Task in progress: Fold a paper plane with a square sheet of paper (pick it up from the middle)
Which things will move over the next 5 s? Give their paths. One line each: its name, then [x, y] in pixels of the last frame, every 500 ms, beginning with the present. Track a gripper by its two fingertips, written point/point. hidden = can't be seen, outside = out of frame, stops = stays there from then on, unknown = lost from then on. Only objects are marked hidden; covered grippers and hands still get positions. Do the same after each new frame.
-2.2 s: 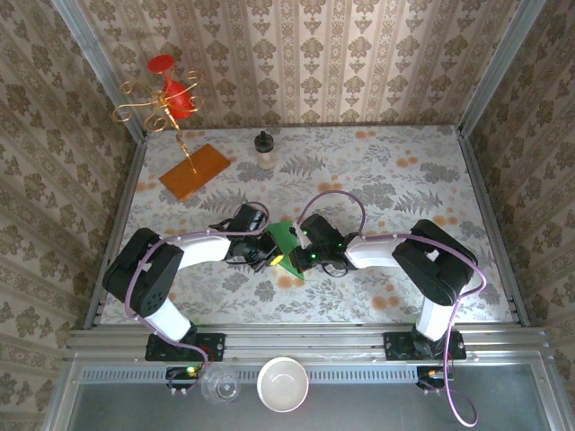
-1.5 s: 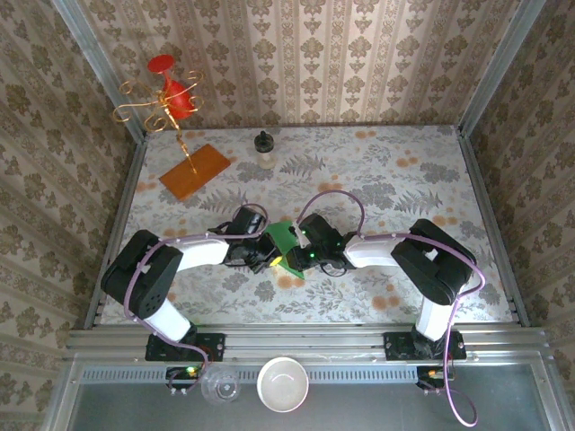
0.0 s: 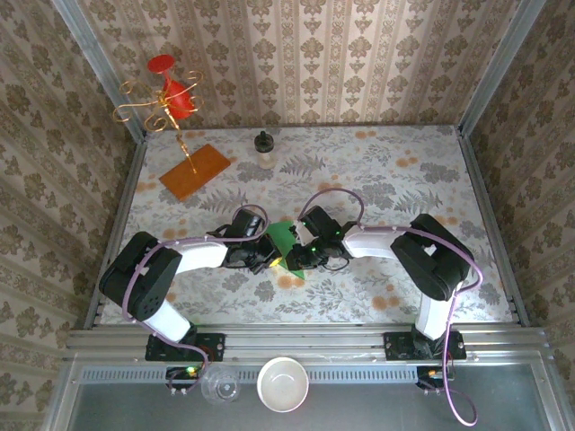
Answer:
robot's left gripper: [279, 258]/[280, 257] [278, 257]/[279, 256] [278, 260]/[279, 259] [278, 261]/[279, 260] [277, 260]/[278, 260] [281, 255]/[281, 254] [283, 250]/[284, 250] [282, 239]/[285, 238] [277, 242]/[280, 240] [274, 246]/[277, 244] [274, 246]/[276, 245]
robot's right gripper: [288, 266]/[291, 265] [289, 268]/[292, 268] [289, 268]/[292, 268] [289, 268]/[292, 268] [299, 279]/[302, 279] [299, 265]/[303, 264] [298, 258]/[301, 258] [297, 259]/[301, 259] [297, 259]/[300, 259] [297, 259]/[301, 259] [287, 253]/[289, 253]

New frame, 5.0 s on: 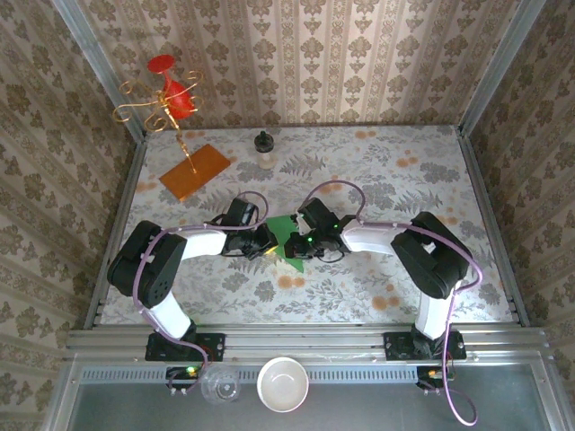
robot's left gripper: [274, 246]/[276, 245] [274, 246]/[276, 245] [274, 246]/[276, 245] [275, 245]/[277, 244] [286, 251]/[287, 251] [271, 242]/[272, 240] [258, 233]/[264, 229] [269, 248]/[278, 239] [270, 248]/[279, 240] [271, 248]/[279, 241] [275, 241]/[280, 236]
robot's right gripper: [286, 253]/[288, 253] [294, 266]/[295, 266] [301, 257]/[303, 257] [296, 257]/[297, 257] [296, 257]/[297, 257] [297, 257]/[298, 257] [291, 245]/[298, 246] [295, 245]/[303, 246] [300, 245]/[305, 246] stops

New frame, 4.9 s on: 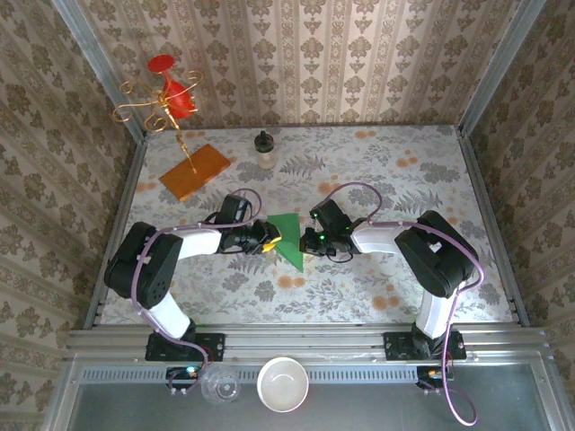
robot's left gripper: [275, 242]/[280, 237] [273, 237]/[276, 234] [277, 234]/[277, 234] [282, 228]/[282, 228] [280, 231]/[280, 230] [280, 231]/[280, 230] [279, 231]/[280, 230] [260, 228]/[266, 222] [255, 234]/[261, 228] [275, 239]/[281, 234] [276, 242]/[287, 235]
robot's right gripper: [303, 246]/[304, 246] [302, 246]/[305, 246] [310, 235]/[320, 236] [297, 252]/[310, 248] [291, 253]/[303, 248] [293, 253]/[302, 249] [295, 251]/[300, 248] [292, 254]/[295, 253] stops

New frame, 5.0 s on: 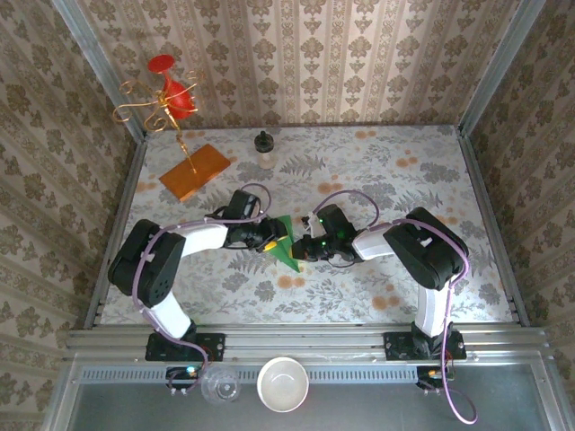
robot's left gripper: [276, 242]/[287, 235] [274, 244]/[286, 237] [273, 245]/[286, 238] [274, 245]/[288, 237] [276, 222]/[286, 216] [286, 232]/[290, 229] [288, 237]/[291, 235] stops
robot's right gripper: [290, 254]/[291, 254] [289, 253]/[292, 253] [292, 254]/[294, 255] [294, 255]/[295, 255] [294, 255]/[295, 255] [294, 254]/[295, 255] [295, 254]/[295, 254] [294, 253]/[298, 255] [299, 261]/[303, 263] [295, 259]/[300, 260] [294, 260]/[298, 261]

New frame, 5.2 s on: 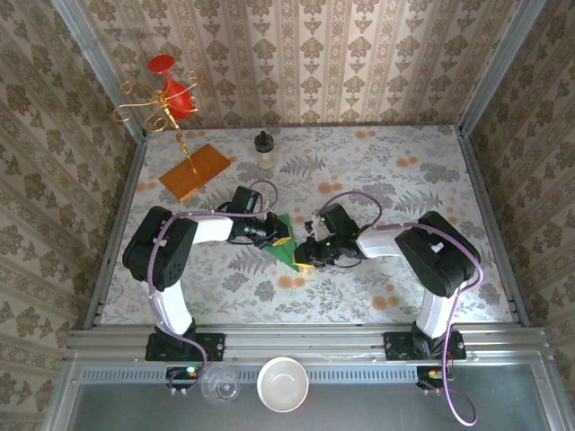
robot's right gripper: [294, 261]/[298, 262] [294, 262]/[298, 263] [294, 262]/[298, 263] [294, 250]/[298, 251] [288, 254]/[288, 254] [288, 254]/[288, 254] [291, 256]/[291, 256] [296, 264]/[296, 264] [304, 274]/[305, 275] [296, 254]/[297, 254] [296, 257]/[297, 257]

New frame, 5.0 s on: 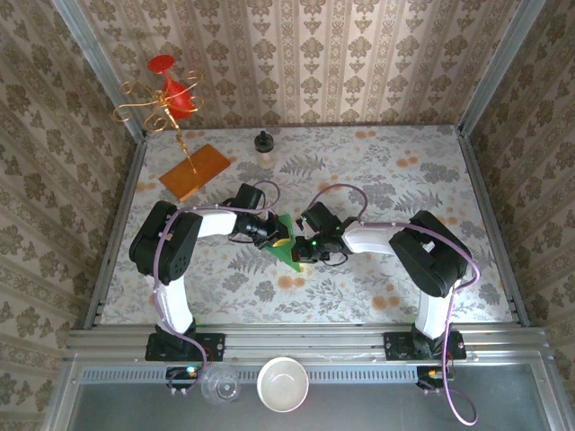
green folded paper: [281, 238] [280, 238] [280, 237] [283, 239] [285, 240] [284, 239] [282, 232] [282, 220] [281, 208] [283, 201] [285, 198]
robot's left gripper: [287, 240]/[290, 239] [284, 236]/[287, 234] [261, 213]/[264, 211] [256, 216]/[260, 212] [252, 243]/[263, 233] [253, 241]/[265, 230] [259, 225]/[271, 215] [282, 211]/[289, 204] [283, 211]/[290, 204] [287, 204]/[290, 200] [288, 203]/[289, 201]
robot's right gripper: [296, 257]/[297, 257] [297, 258]/[298, 258] [299, 259]/[299, 259] [298, 252]/[305, 253] [293, 231]/[304, 230] [290, 235]/[295, 234] [291, 210]/[292, 210] [287, 199]/[288, 199] [288, 194]/[289, 195] [291, 192]/[291, 193] [294, 192]/[296, 195]

